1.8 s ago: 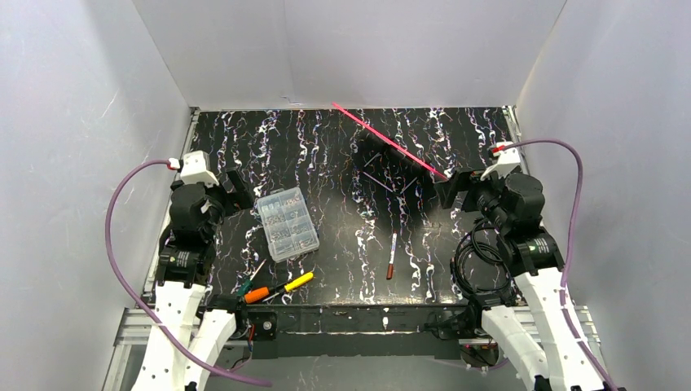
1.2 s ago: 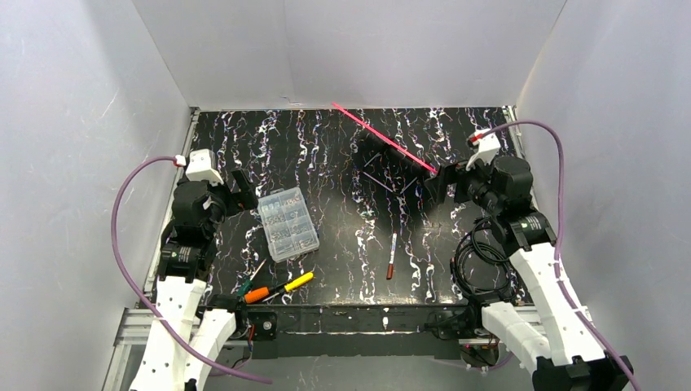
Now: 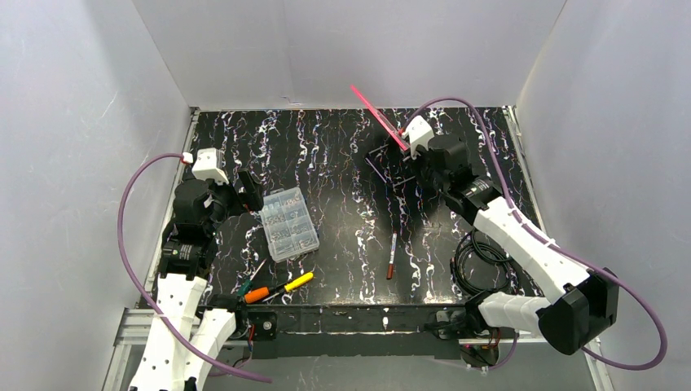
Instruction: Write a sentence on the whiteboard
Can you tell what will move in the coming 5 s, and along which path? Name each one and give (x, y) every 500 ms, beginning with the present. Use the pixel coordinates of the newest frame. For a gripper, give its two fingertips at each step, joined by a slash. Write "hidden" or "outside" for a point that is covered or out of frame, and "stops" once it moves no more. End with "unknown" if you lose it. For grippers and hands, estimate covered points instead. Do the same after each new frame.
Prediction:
red-framed whiteboard: (389, 133) (389, 133) (395, 139) (397, 142) (397, 143) (397, 143) (397, 143) (400, 142) (402, 143) stops
robot's right gripper: (414, 166)/(419, 163) (401, 170)/(406, 167) (390, 169)/(396, 167) (365, 168)/(390, 161) (378, 145)/(410, 139) (435, 147)/(449, 153) (430, 159)/(439, 164) (430, 165)/(436, 168) (430, 175)/(436, 178) (427, 181)/(433, 184) (426, 192)/(436, 196)

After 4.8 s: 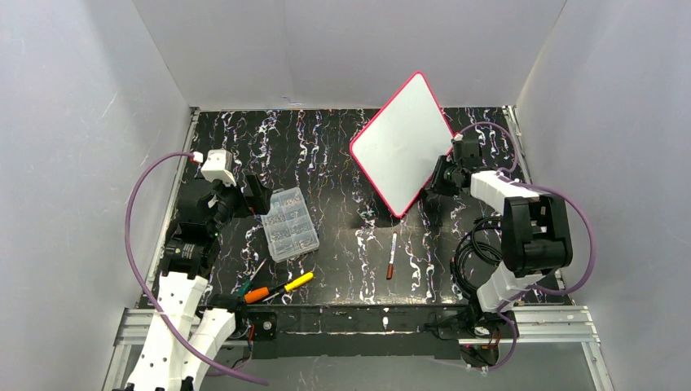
red-framed whiteboard: (405, 145) (405, 145) (404, 144) (397, 143) (394, 143) (393, 144) (390, 147) (379, 163) (378, 170) stops
robot's right gripper: (426, 187)/(433, 190) (423, 199)/(437, 201) (417, 197)/(429, 196) (406, 201)/(417, 198) (399, 202)/(410, 198) (397, 199)/(404, 196) (387, 204)/(391, 202) (381, 224)/(385, 222) (378, 231)/(392, 224) (392, 241)/(410, 238) (388, 243)/(402, 243)

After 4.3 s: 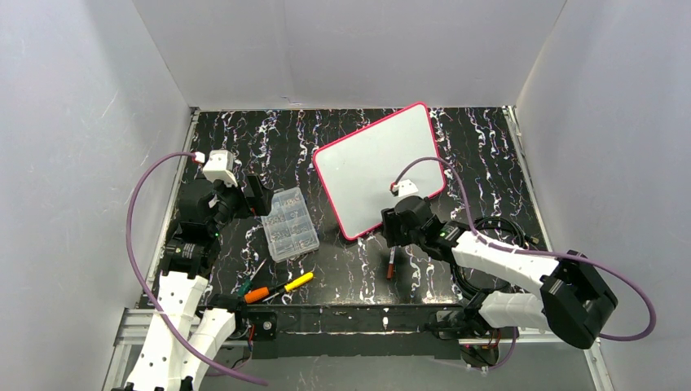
white marker pen: (392, 254) (392, 254) (393, 254) (393, 254) (383, 236) (373, 212) (374, 207) (368, 218) (363, 255) (365, 265) (365, 268)
red marker cap: (390, 272) (391, 272) (392, 272) (393, 272) (382, 257) (371, 236) (368, 232) (353, 240) (343, 268) (343, 275) (343, 278)
robot's left gripper: (242, 191)/(272, 190) (243, 191)/(273, 190) (245, 191)/(275, 191) (262, 196)/(289, 200) (310, 221)/(329, 229) (356, 240)/(374, 247) (374, 244)/(374, 244) (357, 255)/(358, 255) (340, 284)/(340, 285) (340, 291)/(340, 292) (340, 292)/(339, 293)
robot's right gripper: (385, 233)/(403, 228) (391, 244)/(408, 243) (390, 243)/(401, 244) (395, 243)/(397, 244) (387, 228)/(388, 228) (375, 203)/(376, 203) (376, 199)/(376, 199) (385, 202)/(407, 205) (369, 239)/(387, 222) (363, 264)/(366, 258) (364, 268)/(365, 263)

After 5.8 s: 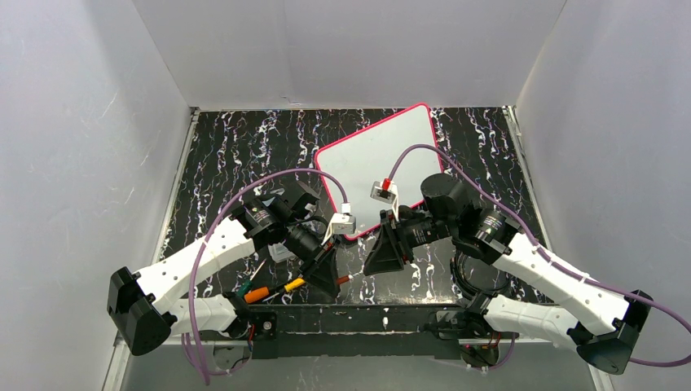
white marker pen: (365, 270) (365, 270) (365, 270) (365, 269) (366, 270) (366, 274) (383, 248) (408, 220) (423, 208) stops
robot's left gripper: (339, 294)/(339, 295) (339, 294)/(338, 295) (342, 288)/(339, 299) (345, 289)/(345, 289) (345, 289)/(345, 290) (336, 297)/(336, 299) (333, 291)/(333, 292) (343, 272)/(344, 272) (341, 266)/(343, 267) (337, 261)/(352, 267) (325, 247)/(349, 258)
robot's right gripper: (364, 273)/(365, 266) (365, 274)/(365, 269) (364, 272)/(364, 270) (363, 271)/(363, 269) (365, 270)/(365, 268) (375, 273)/(375, 271) (386, 253)/(387, 250) (412, 223)/(416, 222) (425, 210)/(428, 209) stops

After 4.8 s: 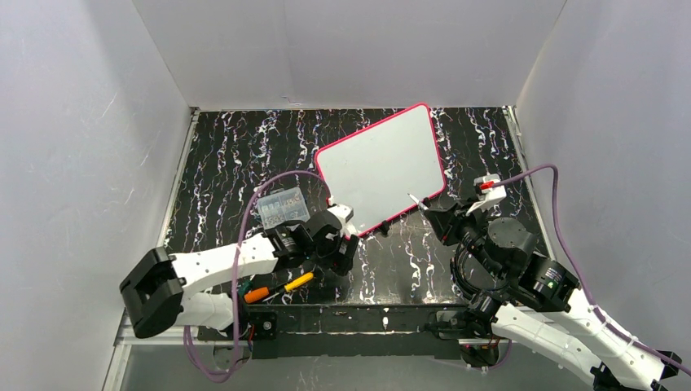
white marker pen: (423, 206) (421, 208) (411, 208) (394, 201) (397, 175) (395, 178) (397, 182) (387, 185) (372, 186) (354, 180) (341, 176)
robot's left gripper: (327, 254)/(351, 265) (313, 223)/(336, 232) (294, 188)/(313, 190) (290, 165)/(308, 166) (293, 171)/(310, 173) (296, 179)/(312, 180) (305, 182)/(317, 181) (315, 184)/(325, 183) (321, 182)/(328, 181) stops
robot's right gripper: (426, 211)/(429, 210) (426, 213)/(429, 212) (415, 213)/(417, 212) (398, 203)/(400, 201) (396, 180)/(399, 179) (398, 179)/(401, 178) (403, 184)/(405, 183) (397, 186)/(400, 185) (373, 188)/(376, 186) (350, 179)/(352, 177) (345, 174)/(347, 172)

